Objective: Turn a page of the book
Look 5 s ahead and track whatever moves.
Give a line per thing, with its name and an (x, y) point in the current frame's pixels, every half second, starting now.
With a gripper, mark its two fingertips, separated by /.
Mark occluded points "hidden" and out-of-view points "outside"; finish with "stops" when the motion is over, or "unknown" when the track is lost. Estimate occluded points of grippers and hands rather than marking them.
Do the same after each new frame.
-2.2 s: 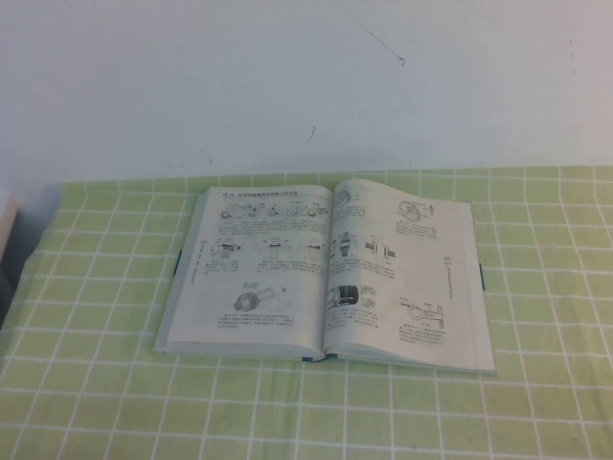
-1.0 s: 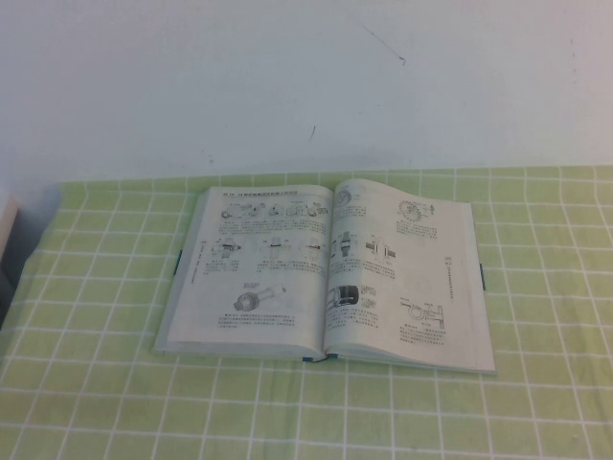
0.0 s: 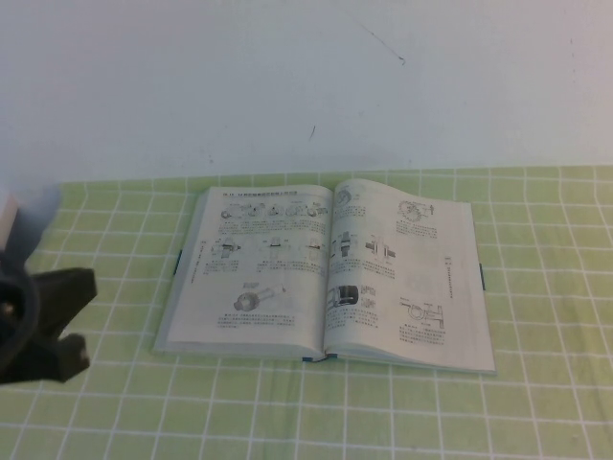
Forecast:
printed book page: (400, 274) (400, 274) (400, 274) (400, 274) (398, 273) (386, 265) (400, 274) (385, 267) (379, 263) (403, 275) (399, 273)
robot's left gripper: (88, 281)/(88, 281) (161, 237)/(161, 237) (231, 253)/(231, 253) (229, 274)/(229, 274) (231, 296)/(231, 296) (233, 298)/(233, 298) stops
robot's right gripper: outside outside (467, 256)/(484, 249) (456, 289)/(477, 284) (436, 300)/(458, 300) (402, 278)/(421, 284) (420, 271)/(440, 275) (438, 300)/(459, 303) (387, 281)/(404, 289) (370, 258)/(384, 267) (451, 273)/(473, 273)

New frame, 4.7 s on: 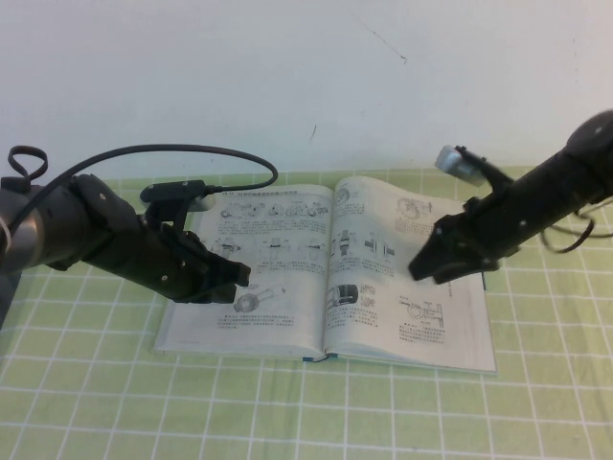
printed book page: (399, 273) (399, 273) (382, 265) (358, 255) (339, 252) (325, 251) (302, 249) (273, 249) (279, 251) (285, 250) (295, 236)
robot's left gripper: (236, 296)/(236, 296) (236, 296)/(236, 296) (236, 295)/(236, 295) (236, 295)/(236, 295) (238, 299)/(238, 299) (239, 303)/(239, 303) (239, 303)/(239, 303) (254, 306)/(254, 306) (280, 305)/(280, 305) (281, 304)/(281, 304) (281, 268)/(281, 268)
robot's right gripper: (410, 274)/(429, 278) (444, 288)/(467, 288) (404, 281)/(423, 288) (376, 268)/(391, 278) (339, 267)/(350, 278) (341, 281)/(353, 289) (324, 241)/(332, 252) (331, 229)/(342, 239) (355, 267)/(370, 274) (375, 180)/(392, 181) (316, 270)/(316, 270)

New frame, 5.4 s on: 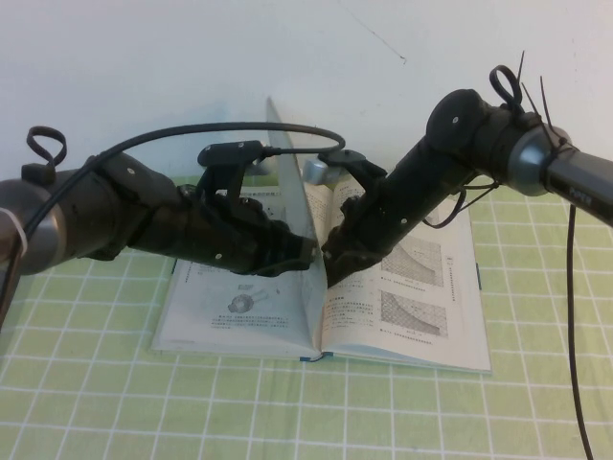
printed book page: (303, 225) (284, 238) (248, 261) (247, 267) stops
robot's left gripper: (311, 262)/(311, 262) (315, 233)/(315, 233) (275, 199)/(275, 199) (266, 277)/(266, 277) (268, 300)/(268, 300) (229, 147)/(229, 147) outside (28, 186)/(28, 187) (35, 317)/(36, 317) (50, 344)/(50, 344) (49, 342)/(49, 342)
robot's right gripper: (316, 281)/(316, 281) (312, 278)/(312, 278) (302, 264)/(302, 264) (397, 279)/(397, 279) (404, 290)/(404, 290) (522, 92)/(522, 92) outside outside outside outside outside

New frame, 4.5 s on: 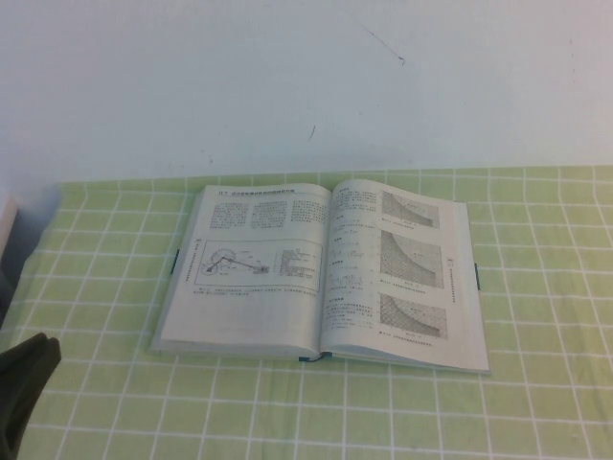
robot's left gripper: (50, 344)/(50, 344) (49, 342)/(49, 342) (50, 345)/(51, 345) outside outside outside stops

